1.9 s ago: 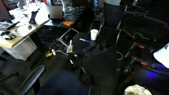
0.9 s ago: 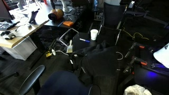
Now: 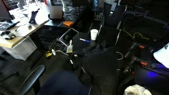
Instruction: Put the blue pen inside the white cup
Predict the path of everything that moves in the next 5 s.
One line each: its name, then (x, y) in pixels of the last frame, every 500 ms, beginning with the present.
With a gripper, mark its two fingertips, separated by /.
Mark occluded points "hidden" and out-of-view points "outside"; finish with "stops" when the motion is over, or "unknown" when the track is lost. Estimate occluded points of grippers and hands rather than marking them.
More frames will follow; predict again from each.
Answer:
gripper: (112, 13)/(110, 16) (103, 16)/(101, 20) (96, 19)/(94, 24) (91, 23)/(89, 28) (90, 24)/(88, 29) (89, 26)/(87, 30) (88, 30)/(86, 34) (86, 33)/(84, 37) (84, 35)/(83, 40) (84, 36)/(82, 40) (84, 37)/(82, 41)

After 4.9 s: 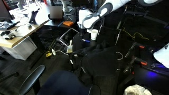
blue and white pen: (85, 40) (85, 40) (85, 40) (84, 38) (83, 34) (85, 32) (88, 30) (91, 29) (90, 27) (89, 24) (89, 21)
gripper: (84, 37)/(82, 41) (83, 38)/(82, 41) (82, 39)/(81, 40) (81, 38)/(81, 39) (79, 33)/(78, 34) (81, 28)/(81, 29) (87, 26)/(87, 27) (88, 27)/(87, 27) (86, 25)/(86, 26) (85, 21)/(85, 22) (87, 17)/(86, 17)

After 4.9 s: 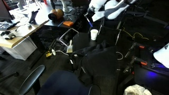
blue and white pen: (89, 21) (89, 22) (90, 22) (92, 22) (94, 23) hidden hidden hidden hidden hidden (93, 34)
gripper: (87, 17)/(86, 18) (87, 17)/(86, 17) (88, 18)/(87, 18) (92, 17)/(91, 17) (94, 18)/(93, 18) (94, 19)/(93, 20) (93, 21)/(92, 21) (93, 23)/(92, 24) (92, 25)/(91, 25) (94, 23)/(89, 25) (94, 20)/(87, 23)

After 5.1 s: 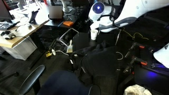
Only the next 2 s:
gripper: (94, 19)/(87, 22) (94, 16)/(88, 21) (96, 17)/(91, 23) (97, 19)/(93, 25) (97, 20)/(93, 25)

